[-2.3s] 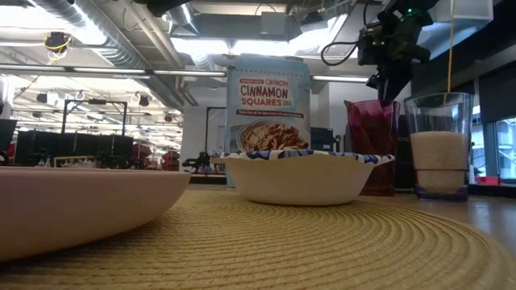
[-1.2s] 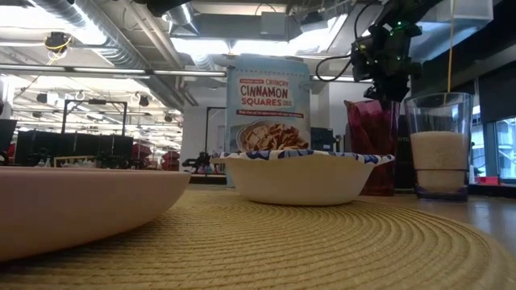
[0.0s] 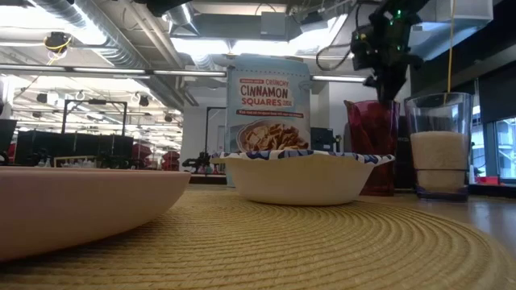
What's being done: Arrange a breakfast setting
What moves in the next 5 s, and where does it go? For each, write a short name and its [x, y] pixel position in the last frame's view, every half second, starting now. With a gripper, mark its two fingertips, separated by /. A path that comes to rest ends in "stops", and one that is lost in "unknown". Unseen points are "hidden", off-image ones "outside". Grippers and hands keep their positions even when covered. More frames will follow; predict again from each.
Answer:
slice of toast: hidden [371, 79] [337, 47] [289, 18] hidden hidden hidden hidden hidden hidden hidden
robot's right gripper: [381, 104]/[381, 104] [376, 60]/[376, 60] [347, 20]/[347, 20] outside outside outside outside outside outside outside outside

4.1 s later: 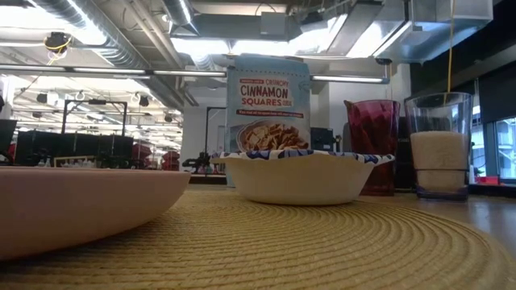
slice of toast: hidden hidden hidden hidden [5, 31] [14, 25] [52, 67] [65, 111] [51, 133] [31, 150] [14, 152]
robot's left gripper: outside outside [184, 2]/[182, 1] outside outside outside [107, 92]/[99, 89] [79, 93]/[73, 92] outside outside outside

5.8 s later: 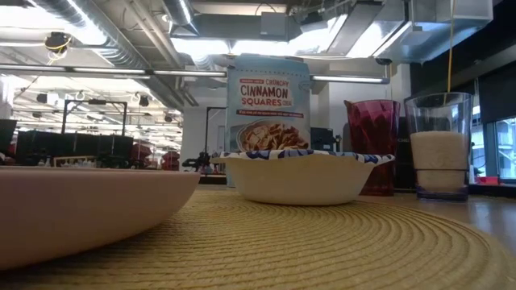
robot's right gripper: outside outside [354, 2]/[344, 3] [369, 18]/[362, 19] [451, 13]/[429, 24] outside outside outside outside outside outside

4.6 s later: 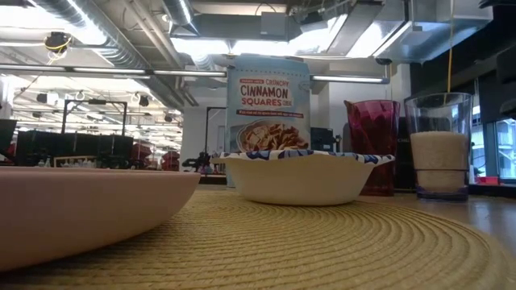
red apple: hidden hidden [332, 23] [247, 33] [199, 56] [187, 59] [162, 49] [145, 54] [138, 68] [130, 83] [136, 97]
pink plate: [85, 210] [85, 210] [85, 210] [85, 210] [85, 210] [85, 210] [85, 210] [85, 210] [86, 211] [86, 211] [101, 214]
round woven placemat: [258, 242] [258, 242] [258, 242] [258, 242] [258, 242] [258, 242] [258, 242] [258, 242] [259, 242] [260, 242] [271, 242]
robot's left gripper: outside outside outside outside [175, 2]/outside [118, 17]/[99, 5] [61, 94]/[28, 85] [57, 131]/[23, 121] outside outside outside
robot's right gripper: outside outside outside/[327, 2] outside [218, 32]/[165, 33] [181, 53]/[156, 48] outside [160, 67]/[106, 59] [149, 59]/[98, 50] [149, 58]/[98, 49] [154, 62]/[102, 55]

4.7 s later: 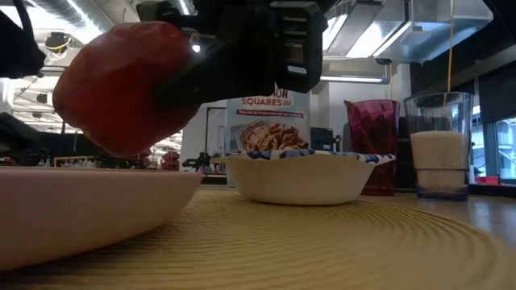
red apple: [127, 89] [141, 103] [155, 117] [164, 126] [159, 130] [168, 137] [164, 142] [169, 142] [173, 142] stops
pink plate: [86, 211] [111, 217] [135, 222] [150, 225] stops
paper bowl with blue patterned rim: [302, 176] [311, 176] [320, 176] [325, 176] stops
round woven placemat: [260, 242] [278, 242] [296, 243] [306, 243] stops
robot's left gripper: outside outside outside outside outside outside [87, 115]/[47, 103] [131, 70]/[99, 48] [138, 81]/[110, 64] [130, 89]/[122, 85] [132, 99]/[131, 99]
robot's right gripper: [150, 59]/[99, 50] [164, 73]/[109, 64] [166, 78]/[112, 68] [191, 100]/[128, 86] [191, 90]/[118, 76] [177, 46]/[101, 38] [229, 15]/[139, 24] [300, 45]/[197, 64] outside/[230, 5] [271, 79]/[247, 76] [267, 49]/[264, 48]

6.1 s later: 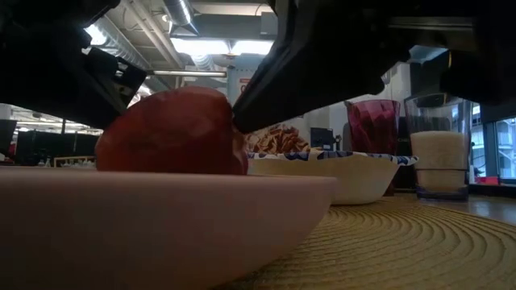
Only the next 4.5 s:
red apple: [173, 141] [163, 134] [154, 127] [145, 122] [155, 126] stops
robot's left gripper: [133, 127]/[133, 127] [133, 127]/[133, 127] [118, 132]/[118, 132] [109, 137]/[109, 137] [111, 138]/[111, 138] [113, 144]/[113, 144] [124, 112]/[124, 112] outside outside [319, 71]/[319, 71]
robot's right gripper: [238, 93]/[236, 90] [205, 62]/[204, 60] [188, 59]/[188, 57] [166, 44]/[166, 43] [152, 29]/[152, 29] outside outside outside outside outside

